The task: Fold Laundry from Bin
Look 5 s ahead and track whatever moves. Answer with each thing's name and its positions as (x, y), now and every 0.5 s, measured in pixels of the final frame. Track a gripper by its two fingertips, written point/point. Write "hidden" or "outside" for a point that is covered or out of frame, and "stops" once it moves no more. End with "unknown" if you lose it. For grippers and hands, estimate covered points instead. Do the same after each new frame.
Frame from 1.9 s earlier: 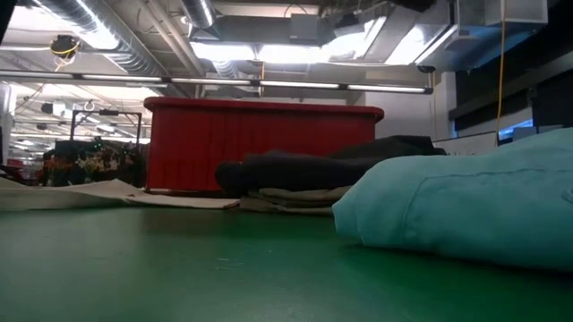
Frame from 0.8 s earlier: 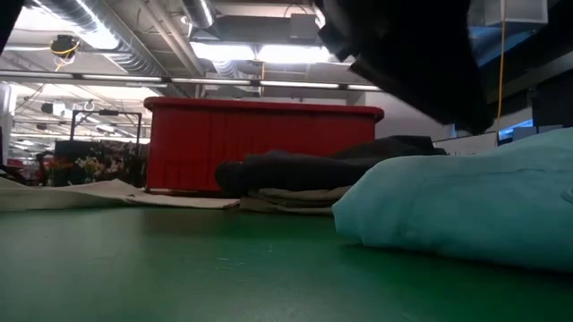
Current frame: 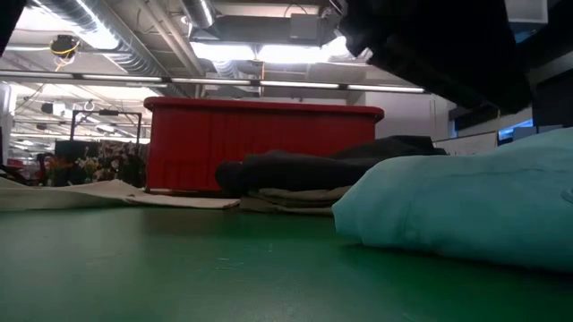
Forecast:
turquoise drawstring shorts: (475, 204) (475, 204) (475, 204) (475, 204) (476, 206) (476, 205) (476, 204) (475, 197) (460, 170) (429, 125) (396, 95)
left gripper: (519, 112)/(488, 107) (535, 128)/(479, 132) (441, 246)/(444, 188) (441, 244)/(444, 192) (439, 255)/(444, 213) (437, 254)/(443, 213) (436, 246)/(442, 214) (433, 223)/(436, 202) (428, 195)/(430, 182) outside outside

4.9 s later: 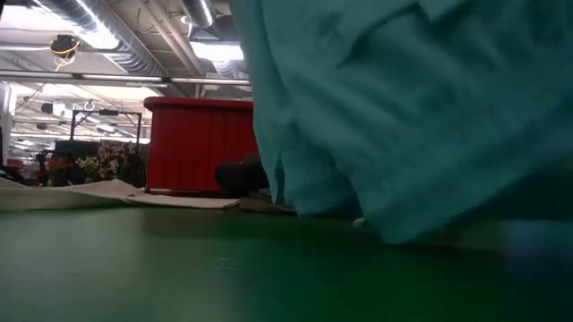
turquoise drawstring shorts: (398, 98) (387, 81) (364, 76) (343, 94) (338, 119) (340, 142) (342, 145) (343, 146) (343, 146) (343, 148) (344, 151)
left gripper: outside outside outside outside (279, 77)/(283, 75) (279, 123)/(283, 121) (279, 138)/(283, 135) (276, 137)/(281, 133) (286, 130)/(290, 126) (303, 131)/(308, 128) (288, 161)/(294, 159)
right gripper: outside outside outside outside (381, 78)/(377, 75) (383, 117)/(378, 114) (383, 124)/(379, 121) (381, 119)/(376, 115) (373, 115)/(368, 112) (369, 135)/(363, 131) (383, 159)/(378, 156)

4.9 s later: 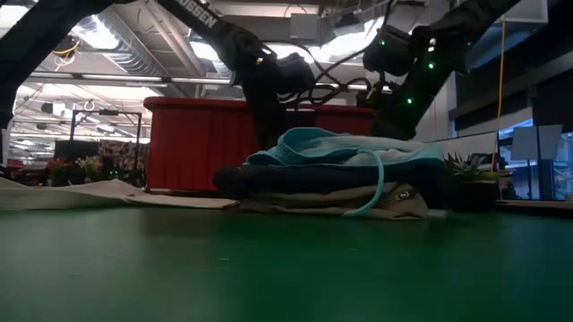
turquoise drawstring shorts: (344, 151) (344, 152) (344, 153) (344, 155) (344, 163) (345, 164) (345, 160) stops
left gripper: (286, 163)/(292, 160) (295, 155)/(300, 152) (303, 147)/(309, 145) (309, 145)/(315, 142) (306, 161)/(312, 158) (300, 156)/(306, 153) (292, 137)/(297, 134) (275, 161)/(280, 158) (273, 168)/(278, 165) (277, 131)/(282, 129) (283, 85)/(287, 83)
right gripper: (383, 161)/(378, 158) (382, 150)/(377, 147) (381, 139)/(377, 136) (383, 135)/(378, 131) (395, 155)/(389, 152) (392, 154)/(387, 151) (381, 138)/(376, 135) (391, 158)/(386, 155) (394, 164)/(389, 161) (390, 143)/(385, 140) (384, 116)/(381, 113)

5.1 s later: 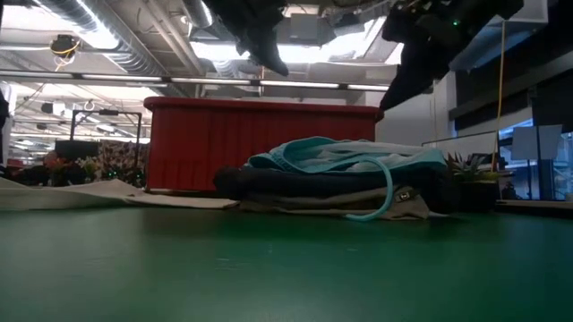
left gripper: (284, 76)/(288, 73) (267, 77)/(271, 75) (256, 81)/(261, 79) (250, 87)/(255, 85) (253, 87)/(259, 84) (256, 86)/(264, 83) (259, 82)/(274, 76) (267, 78)/(280, 72) stops
right gripper: (383, 111)/(380, 107) (365, 89)/(358, 82) (373, 61)/(367, 55) (399, 31)/(394, 25) (377, 51)/(356, 50) (360, 75)/(328, 77) (359, 109)/(336, 110) (349, 124)/(326, 124) (342, 136)/(321, 136) (336, 146)/(318, 146) (331, 157)/(315, 157)

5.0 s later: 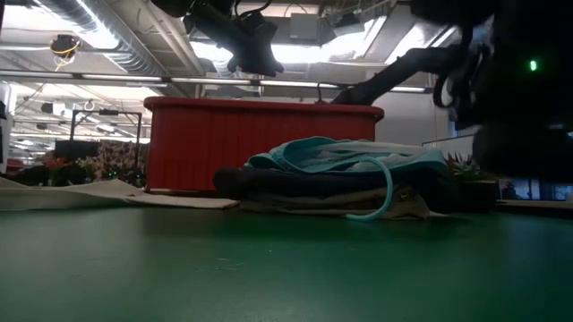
dark green button shirt: hidden hidden hidden hidden hidden (304, 97) (306, 70) (303, 52) (318, 47) (362, 88) (332, 134)
left gripper: (271, 76)/(283, 71) (272, 76)/(283, 71) (268, 71)/(279, 65) (248, 48)/(259, 42) (238, 38)/(250, 32) (239, 37)/(250, 31) (242, 32)/(253, 25) outside outside outside outside
right gripper: (331, 157)/(315, 157) (329, 161)/(319, 161) (323, 163)/(319, 163) (308, 146)/(304, 146) (305, 105)/(301, 105) (304, 43)/(300, 43) outside outside outside outside outside

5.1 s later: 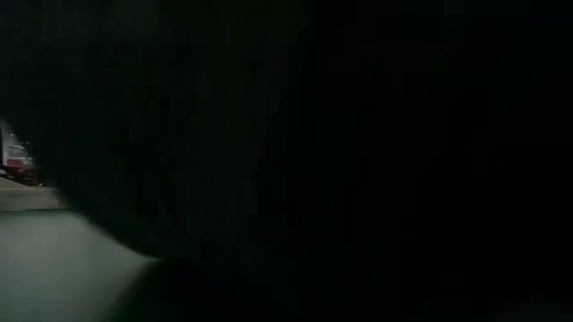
dark green button shirt: (322, 143) (341, 158) (360, 173) (367, 179) (360, 182) (308, 169) (288, 165) (297, 175) (350, 150) (361, 126) (336, 148)
left gripper: outside outside (228, 165)/(255, 161) (238, 182)/(255, 178) (174, 170)/(181, 167) outside outside (94, 85)/(99, 83) (129, 41)/(134, 39) outside (117, 16)/(123, 13)
right gripper: outside outside (517, 61)/(510, 58) (517, 62)/(510, 59) (510, 53)/(503, 50) (486, 70)/(478, 67) (479, 86)/(472, 84) (494, 113)/(487, 110) (468, 75)/(461, 71) (465, 38)/(458, 35) (486, 51)/(479, 48)

